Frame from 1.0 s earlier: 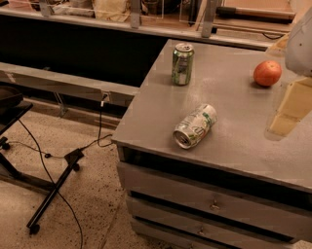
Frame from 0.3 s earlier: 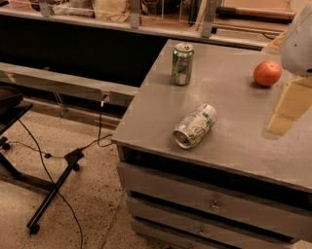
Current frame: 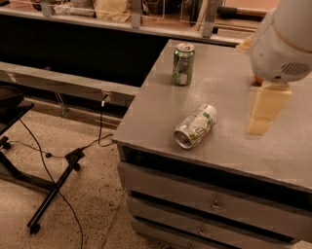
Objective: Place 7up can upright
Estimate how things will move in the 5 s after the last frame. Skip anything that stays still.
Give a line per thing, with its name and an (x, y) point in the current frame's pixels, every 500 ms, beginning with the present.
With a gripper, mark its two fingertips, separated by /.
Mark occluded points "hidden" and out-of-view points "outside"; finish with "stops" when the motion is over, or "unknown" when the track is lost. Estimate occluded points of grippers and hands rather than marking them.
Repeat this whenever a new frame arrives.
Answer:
white and green 7up can: (195, 126) (195, 126) (195, 126) (195, 126) (195, 126) (195, 126) (195, 126) (195, 126) (192, 124) (193, 124) (197, 109)
robot gripper with yellow fingers: (253, 137)/(237, 51) (233, 144)/(198, 69) (231, 144)/(193, 71) (224, 143)/(177, 85) (218, 142)/(163, 98) (216, 144)/(158, 105) (214, 147)/(157, 108) (207, 152)/(162, 115) (192, 146)/(172, 124) (192, 146)/(173, 124) (194, 131)/(176, 109)

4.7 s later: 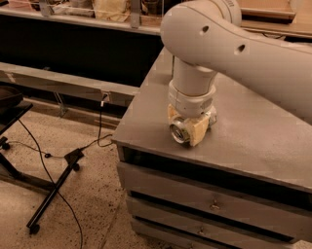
white and green 7up can: (193, 124) (199, 101) (206, 78) (207, 73) (224, 78) (218, 84) (212, 91) (209, 88) (212, 93) (216, 102) (211, 100)
robot gripper with yellow fingers: (192, 146)/(173, 124) (196, 123)/(177, 101) (200, 100)/(181, 78) (199, 92)/(183, 68) (215, 94)/(203, 69) (210, 98)/(201, 71) (205, 101)/(198, 73) (201, 97)/(196, 69) (202, 98)/(203, 71) (204, 106)/(207, 80) (199, 106)/(202, 78)

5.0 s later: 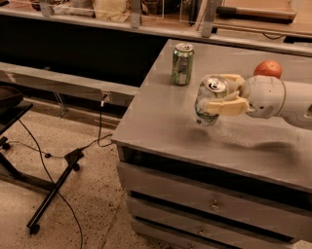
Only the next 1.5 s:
white and green 7up can: (211, 100) (206, 105) (203, 106) (202, 106)
robot gripper with yellow fingers: (199, 106)/(202, 78) (195, 110)/(199, 82) (192, 111)/(196, 83) (191, 110)/(195, 82)

